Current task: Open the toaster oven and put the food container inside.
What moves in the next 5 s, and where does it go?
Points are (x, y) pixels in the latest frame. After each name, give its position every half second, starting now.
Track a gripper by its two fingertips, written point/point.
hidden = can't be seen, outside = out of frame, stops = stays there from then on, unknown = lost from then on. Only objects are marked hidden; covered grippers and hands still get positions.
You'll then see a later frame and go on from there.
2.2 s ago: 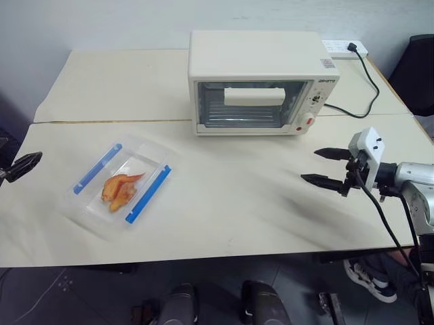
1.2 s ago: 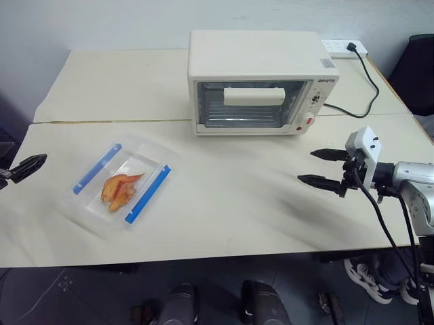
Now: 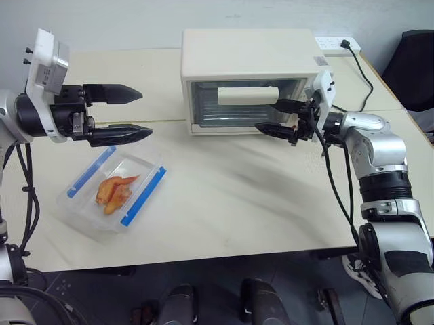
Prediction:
glass oven door with white handle: (244, 105) (243, 124) (247, 137) (251, 148) (249, 158) (248, 157) (254, 156) stops
clear food container with blue clips: (115, 187) (114, 187) (117, 186) (123, 183) (126, 182) (122, 183) (132, 179) (130, 180) (134, 179) (153, 173) (189, 163)
orange chicken wings: (115, 193) (114, 193) (117, 192) (122, 189) (125, 188) (122, 189) (131, 185) (129, 185) (134, 184) (149, 180) (181, 173)
left gripper: (143, 95)/(153, 131) (170, 93)/(179, 117) (210, 115)/(213, 123) (227, 144)/(228, 148) (224, 162)/(225, 166) (161, 150)/(164, 153) (64, 190)/(68, 194) (96, 188)/(101, 193) (101, 186)/(105, 189) (114, 158)/(116, 162) (153, 135)/(155, 140)
right gripper: (269, 104)/(254, 125) (267, 129)/(253, 153) (272, 146)/(258, 170) (291, 148)/(275, 173) (311, 140)/(296, 171) (298, 138)/(291, 172) (275, 134)/(276, 168) (275, 133)/(276, 166) (282, 136)/(281, 169) (294, 141)/(290, 173) (307, 144)/(299, 173)

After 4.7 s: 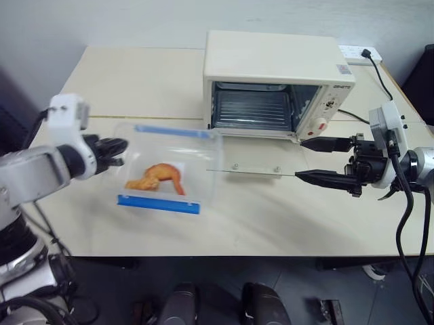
glass oven door with white handle: (254, 157) (253, 158) (252, 159) (251, 159) (253, 159) (252, 159) (251, 159) (250, 159) (247, 158) stops
clear food container with blue clips: (163, 169) (206, 160) (248, 151) (255, 150) (258, 150) (257, 145) (256, 131) (250, 111) (247, 108) stops
orange chicken wings: (157, 178) (197, 170) (237, 162) (244, 160) (247, 159) (248, 154) (248, 141) (247, 121) (245, 114) (242, 107) (247, 110)
left gripper: (126, 140)/(128, 145) (172, 132)/(173, 137) (217, 124)/(218, 128) (216, 97)/(218, 102) (208, 163)/(209, 167) (229, 174)/(229, 177) (237, 154)/(238, 158) (232, 131)/(233, 134) (223, 126)/(224, 129) (214, 121)/(214, 125) (189, 115)/(194, 132)
right gripper: (300, 144)/(294, 174) (312, 144)/(301, 173) (324, 145)/(309, 172) (330, 147)/(313, 172) (292, 188)/(288, 195) (281, 176)/(281, 179) (273, 152)/(273, 155) (269, 130)/(269, 133) (270, 122)/(270, 125) (272, 114)/(272, 117) (276, 152)/(275, 155)

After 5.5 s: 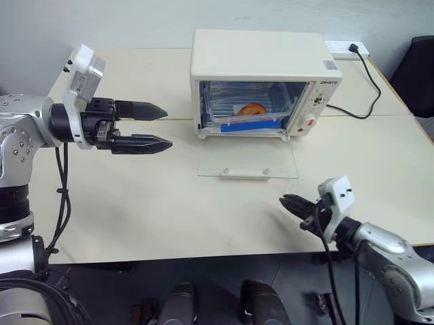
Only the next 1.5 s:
glass oven door with white handle: (248, 159) (248, 140) (251, 115) (252, 106)
left gripper: (167, 114)/(173, 144) (164, 114)/(168, 144) (160, 112)/(165, 142) (155, 112)/(160, 142)
right gripper: (283, 196)/(279, 199) (293, 165)/(288, 170) (307, 135)/(298, 142) (333, 127)/(321, 141)

